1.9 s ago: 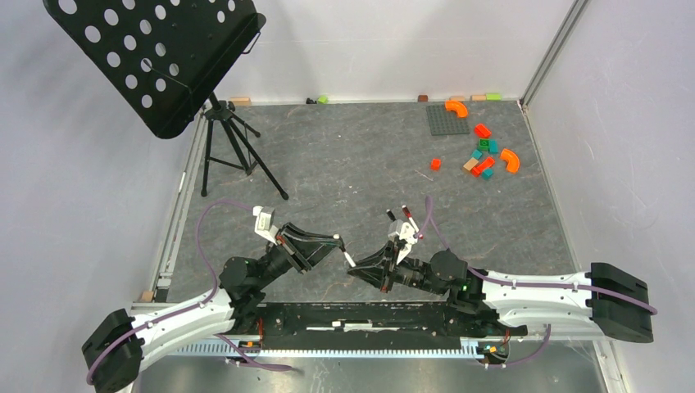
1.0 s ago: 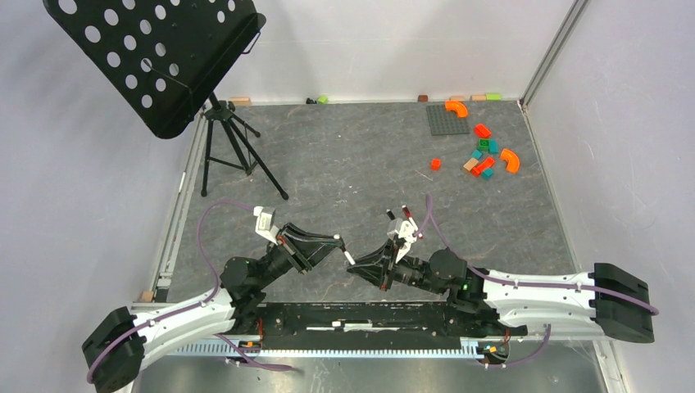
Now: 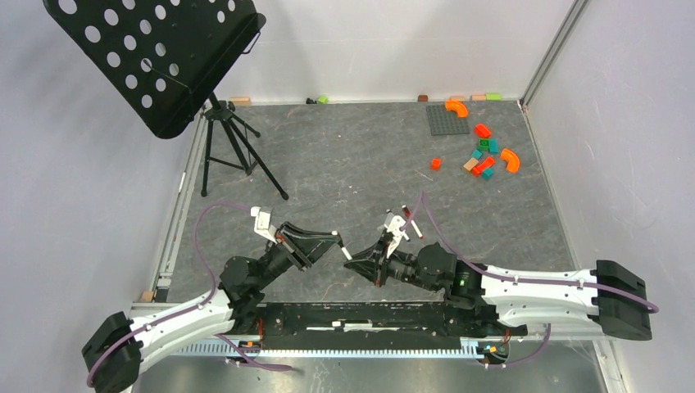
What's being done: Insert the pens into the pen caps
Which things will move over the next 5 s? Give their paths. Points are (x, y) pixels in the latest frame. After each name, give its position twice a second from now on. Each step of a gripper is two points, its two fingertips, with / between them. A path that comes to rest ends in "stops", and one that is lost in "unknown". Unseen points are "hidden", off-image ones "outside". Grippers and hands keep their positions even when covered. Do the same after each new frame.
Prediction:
white pen with black cap: (344, 249) (342, 237) (346, 224) (353, 224) (358, 237) (361, 239) (365, 232) (364, 225) (354, 247) (348, 264) (346, 265)
robot's left gripper: (340, 235)/(340, 237) (338, 224)/(339, 225) (337, 211)/(338, 211) (346, 214)/(347, 213) (362, 226)/(362, 228) (362, 246)/(362, 248) (365, 218)/(367, 219) (353, 218)/(360, 218) (336, 231)/(346, 253) (343, 242)/(347, 261) (345, 249)/(346, 255)
robot's right gripper: (346, 258)/(346, 258) (346, 245)/(346, 245) (346, 230)/(346, 230) (355, 230)/(355, 229) (355, 245)/(355, 245) (354, 266)/(354, 265) (367, 236)/(368, 236) (367, 234)/(367, 233) (354, 257)/(354, 257) (348, 275)/(348, 274) (346, 276)/(346, 275)

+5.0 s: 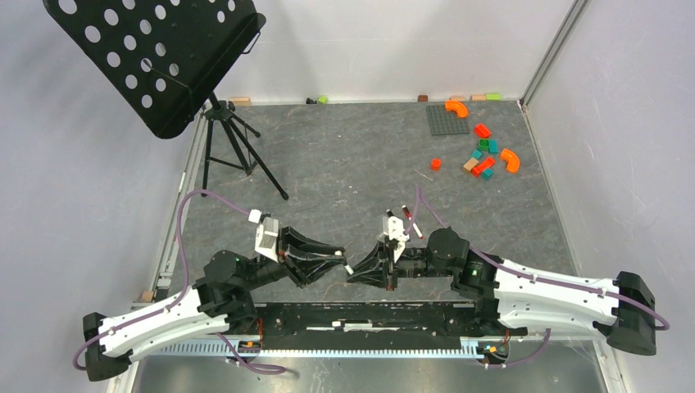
white pen with black cap: (346, 265) (343, 251) (344, 235) (346, 230) (354, 227) (370, 222) (362, 224) (348, 230) stops
robot's left gripper: (345, 249)/(346, 255) (341, 243)/(341, 243) (342, 224)/(342, 224) (342, 219)/(342, 219) (317, 226)/(342, 225) (279, 233)/(311, 232) (266, 233)/(299, 235) (264, 232)/(296, 235) stops
robot's right gripper: (346, 276)/(346, 275) (346, 260)/(346, 260) (350, 241)/(350, 241) (353, 237)/(353, 236) (355, 234)/(355, 234) (374, 230)/(374, 230) (363, 236)/(364, 236) (347, 236)/(356, 235) (334, 222)/(357, 214) (367, 209)/(392, 196) (404, 214)/(430, 210)

